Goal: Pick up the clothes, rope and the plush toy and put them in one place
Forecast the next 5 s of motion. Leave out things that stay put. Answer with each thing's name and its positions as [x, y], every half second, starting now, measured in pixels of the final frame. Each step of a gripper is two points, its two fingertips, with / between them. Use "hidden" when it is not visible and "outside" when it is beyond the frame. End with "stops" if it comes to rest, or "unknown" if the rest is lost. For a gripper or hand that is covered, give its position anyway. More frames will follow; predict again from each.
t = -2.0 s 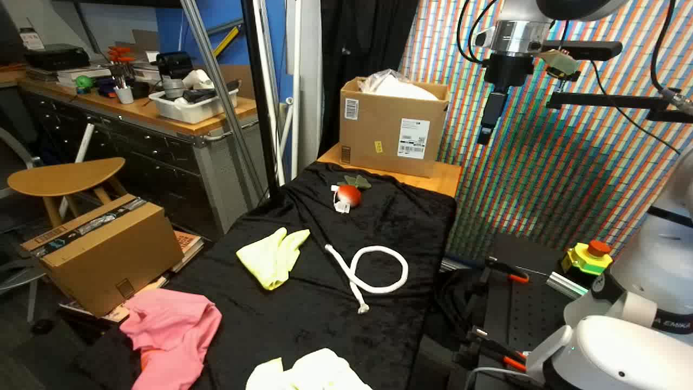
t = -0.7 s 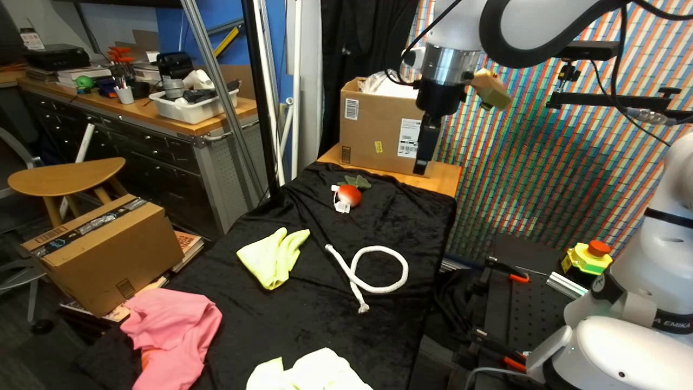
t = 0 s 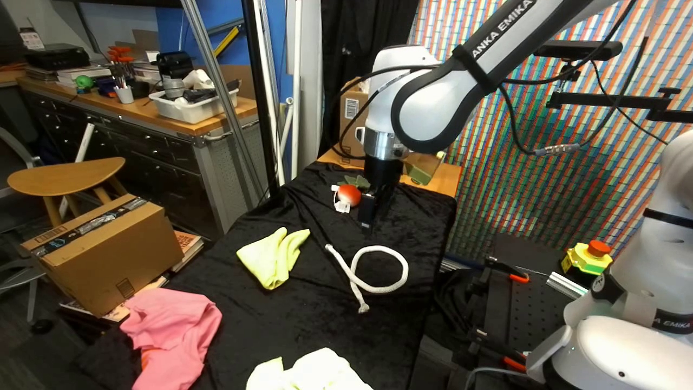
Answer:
white rope: [368, 273] [368, 273] [368, 273] [368, 273] [368, 273] [368, 273] [368, 273] [369, 273] [370, 271] [364, 259] [358, 246]
gripper: [380, 215]/[367, 234] [363, 240]/[347, 260] [357, 254]/[341, 275] [351, 251]/[336, 273] [347, 245]/[331, 265] [347, 245]/[330, 265] [345, 247]/[332, 263] [344, 248]/[336, 257] [343, 256]/[341, 258] [330, 241]/[327, 243] [324, 188]/[322, 190]

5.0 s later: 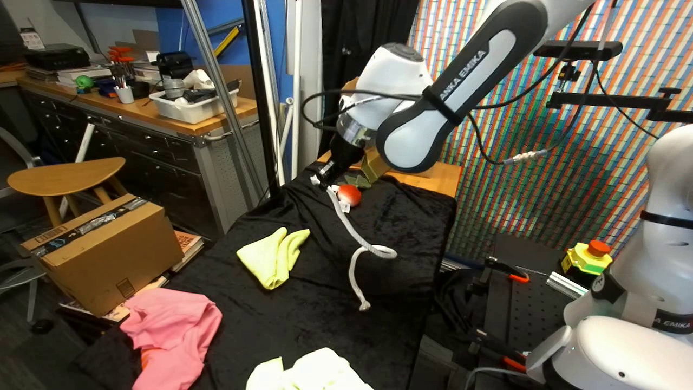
white rope: [358, 246] [358, 203] [355, 182] [368, 187] [365, 179] [327, 183] [297, 187] [285, 187] [273, 186] [277, 199] [286, 222]
gripper: [324, 188]/[322, 190] [338, 108]/[335, 109] [346, 75]/[343, 75] [364, 85]/[361, 86] [354, 66]/[351, 67] [292, 69]/[288, 70] [231, 47]/[225, 47] [212, 25]/[207, 24] [239, 77]/[235, 78] [261, 116]/[257, 118] [266, 164]/[264, 168]

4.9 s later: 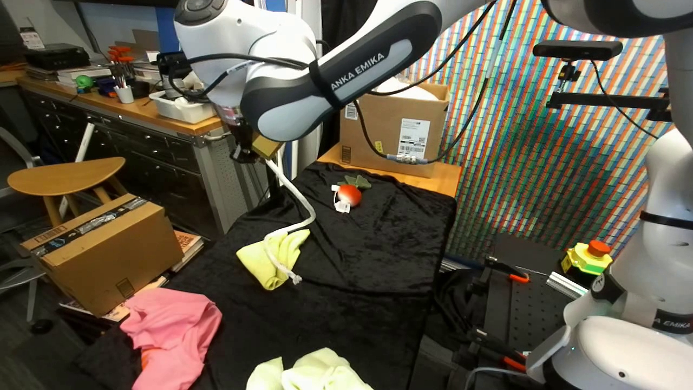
white rope: [286, 220] [287, 238] [287, 242] [290, 244] [289, 251] stops
gripper: [265, 157]/[262, 160] [269, 203]/[267, 206] [265, 206]/[262, 209] [275, 200]/[266, 209] [266, 192]/[243, 212] [246, 209]/[224, 237] [239, 243]/[225, 275] [235, 268]/[233, 301] [221, 283]/[220, 319] [207, 301]/[201, 340] [194, 305]/[184, 346]

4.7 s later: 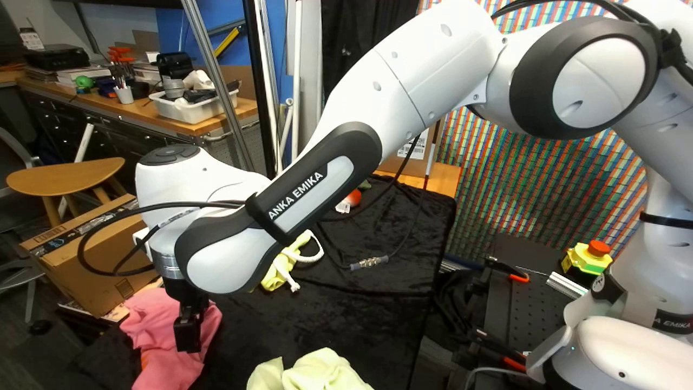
pink shirt with orange print: [172, 337] [172, 337] [172, 337] [172, 336] [171, 334] [186, 314] [219, 274] [257, 247] [288, 250] [288, 256] [288, 256]
gripper: [203, 306]/[196, 346] [187, 302]/[176, 343] [190, 298]/[178, 339] [187, 303]/[178, 328] [182, 310]/[181, 313] [175, 282]/[173, 285] [214, 225]/[213, 227] [278, 194]/[277, 196] [307, 202]/[306, 204] [299, 220]/[298, 221] [302, 216]/[292, 231]

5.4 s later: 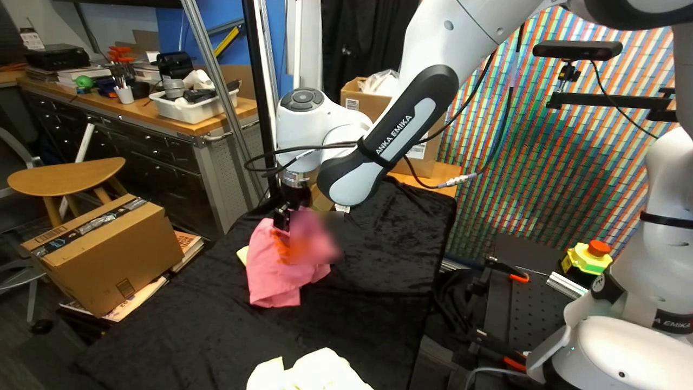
gripper: [305, 205]/[286, 228] [316, 183]/[295, 202] [340, 169]/[318, 181] [348, 169]/[326, 178] [350, 176]/[329, 185] [355, 181]/[335, 190] [361, 184]/[340, 194] [363, 190]/[341, 199] [362, 192]/[341, 200] [360, 195]/[345, 201] [354, 195]/[348, 197]

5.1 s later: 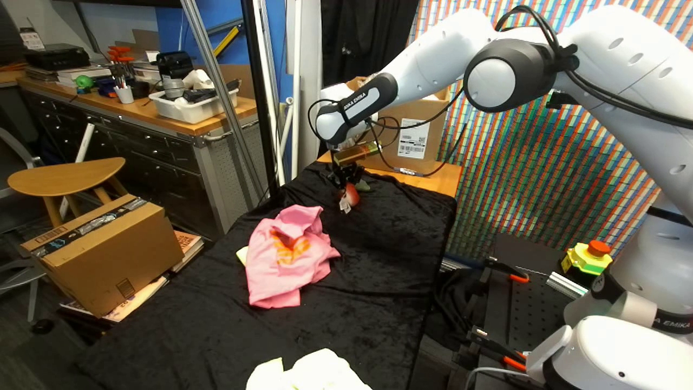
red radish plush toy: [351, 193] [346, 187] [342, 193] [331, 210] [317, 226] [309, 240] [304, 247] [303, 251] [308, 250] stops
gripper: [353, 194]/[348, 196] [348, 187]/[343, 189] [346, 192]/[342, 195] [338, 212]/[336, 216] [315, 219]/[313, 224] [309, 241]/[307, 246] [297, 253]/[293, 257] [309, 243]/[299, 257] [319, 223]/[305, 247] [320, 217]/[307, 242] [323, 232]/[314, 261]

